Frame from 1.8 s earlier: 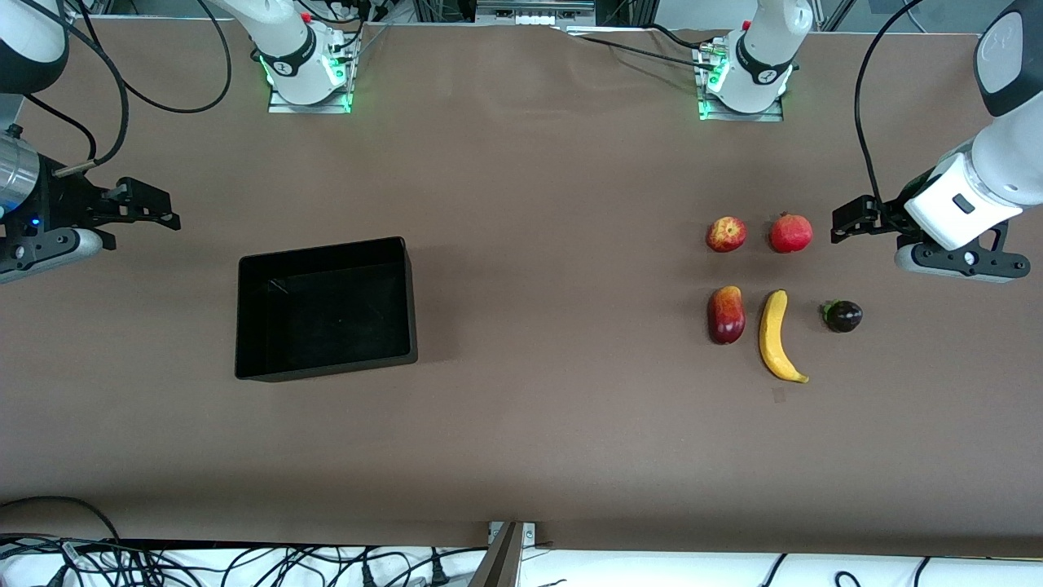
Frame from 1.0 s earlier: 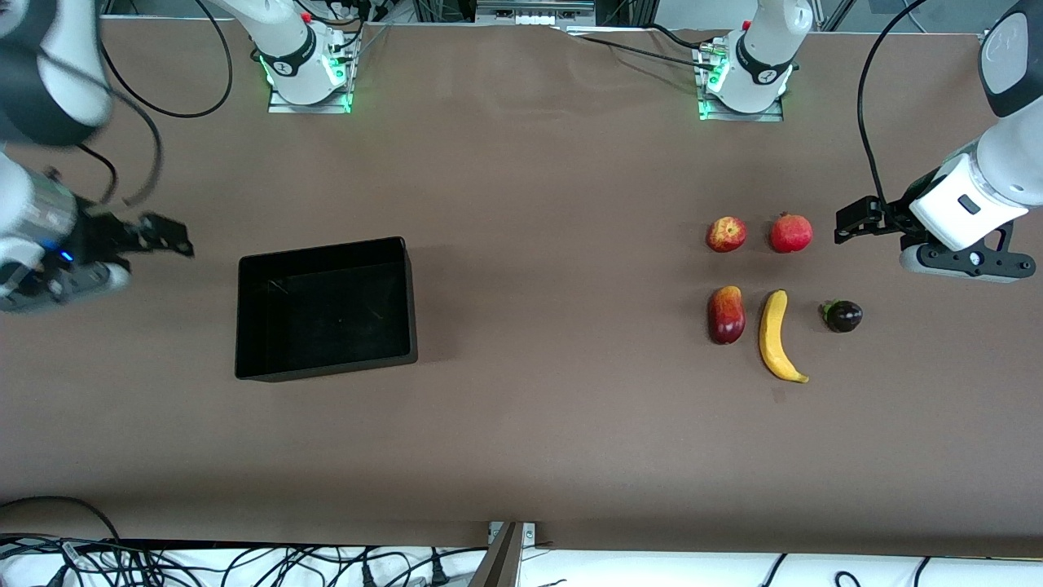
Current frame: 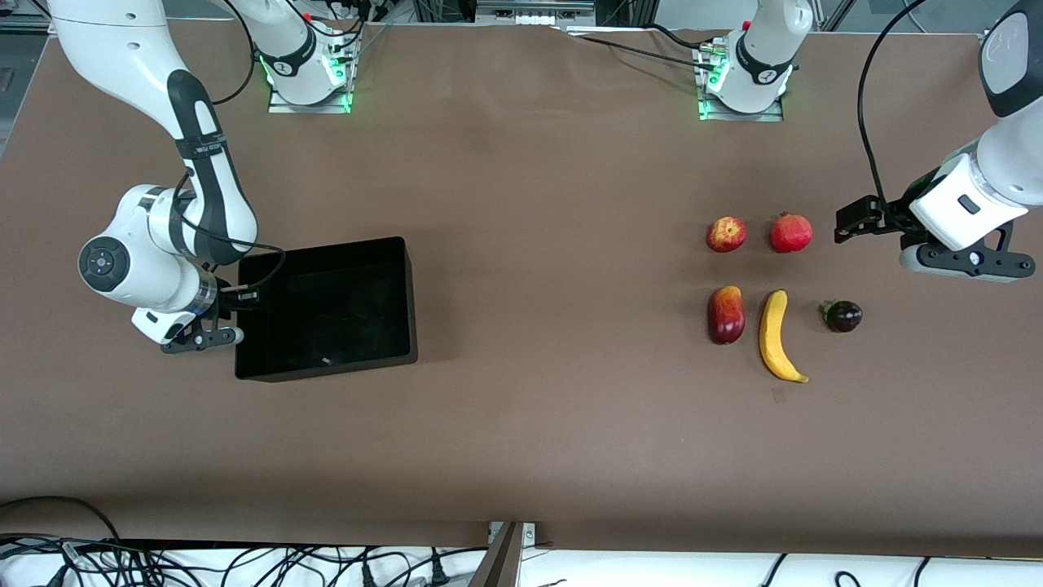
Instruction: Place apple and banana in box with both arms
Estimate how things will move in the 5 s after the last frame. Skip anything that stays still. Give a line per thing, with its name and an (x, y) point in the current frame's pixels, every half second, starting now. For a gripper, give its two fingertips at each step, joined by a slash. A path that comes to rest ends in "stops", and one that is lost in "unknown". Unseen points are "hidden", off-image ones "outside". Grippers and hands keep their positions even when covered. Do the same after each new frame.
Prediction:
black box: (326, 308) (366, 311) (429, 309) (571, 294) (626, 291) stops
robot's left gripper: (838, 237)/(898, 244) (838, 237)/(898, 244) (838, 237)/(898, 244) (837, 236)/(897, 243) (836, 236)/(896, 243) (875, 232)/(934, 233) (875, 228)/(937, 231) (858, 219)/(921, 225) (845, 218)/(910, 225) (783, 236)/(838, 245) (729, 225)/(773, 236)
robot's right gripper: (227, 314)/(268, 307) (246, 326)/(255, 324) (329, 328)/(331, 327) (481, 294)/(483, 293) (541, 290)/(544, 290) (546, 292)/(552, 291) (472, 306)/(513, 304) (259, 267)/(317, 263) (184, 222)/(241, 219) (164, 215)/(222, 212) (152, 203)/(214, 199)

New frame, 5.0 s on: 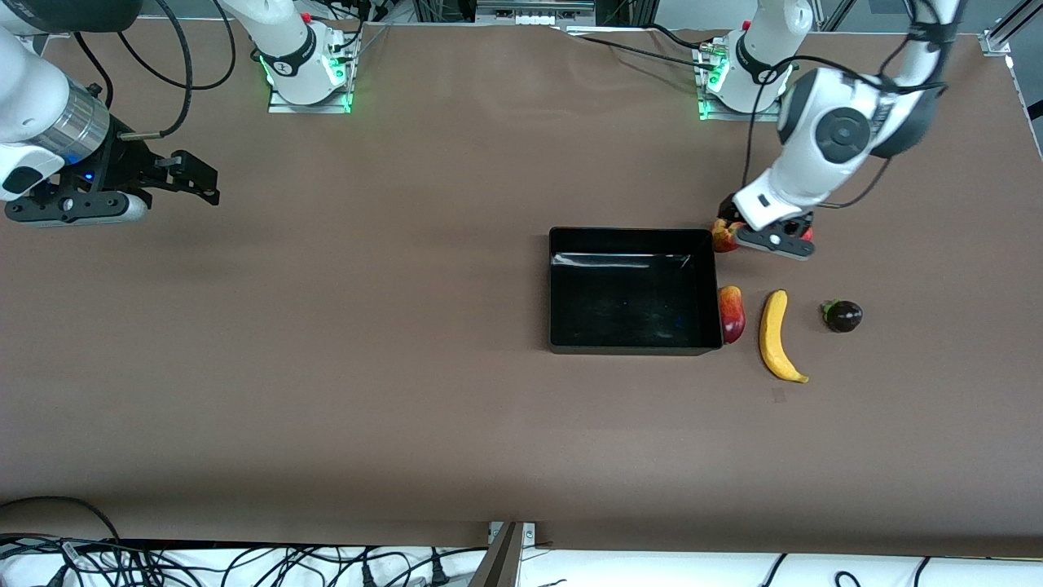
red-yellow apple: (727, 235) (727, 235) (727, 235) (708, 248) (687, 262) (672, 268) stops
yellow banana: (777, 338) (777, 338) (777, 338) (777, 338) (777, 338) (777, 338) (777, 338) (777, 338) (777, 338) (781, 336) (753, 315)
robot's left gripper: (730, 225)/(775, 236) (706, 226)/(746, 238) (707, 232)/(733, 241) (739, 233)/(773, 241) (674, 267)/(705, 270) (652, 268)/(685, 270) (680, 274)/(727, 273) (771, 311)/(820, 316) (754, 335)/(798, 341) (760, 337)/(777, 340) (760, 312)/(777, 315)
robot's right gripper: (153, 203)/(214, 199) (132, 199)/(197, 196) (131, 204)/(196, 201) stops

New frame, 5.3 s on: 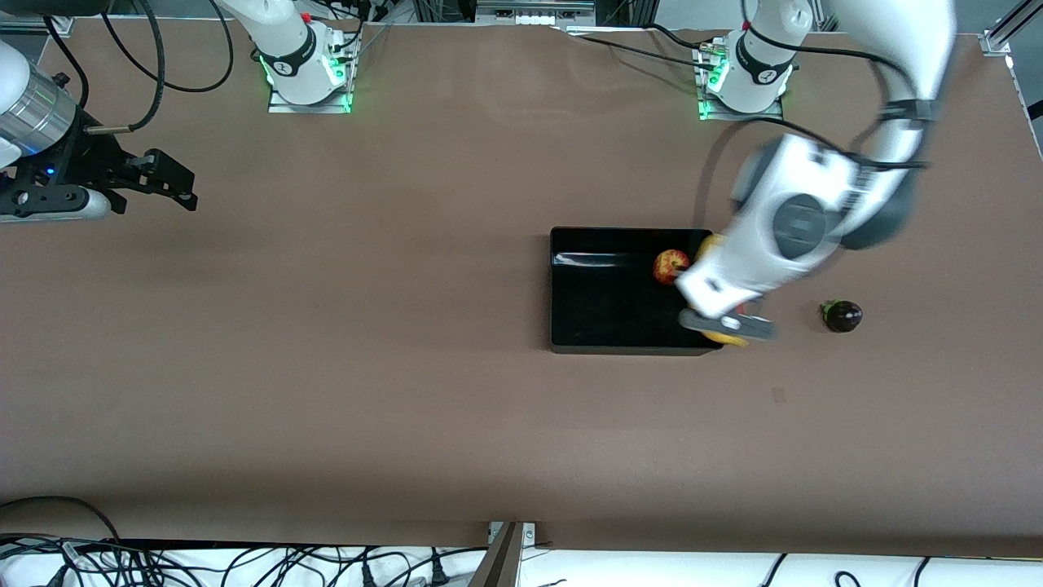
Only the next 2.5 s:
yellow banana: (711, 293) (622, 287) (604, 295) stops
robot's left gripper: (687, 289)/(705, 291) (591, 284)/(607, 285) (586, 289)/(604, 290) (634, 301)/(683, 299) (795, 267)/(855, 267) (837, 234)/(901, 232)

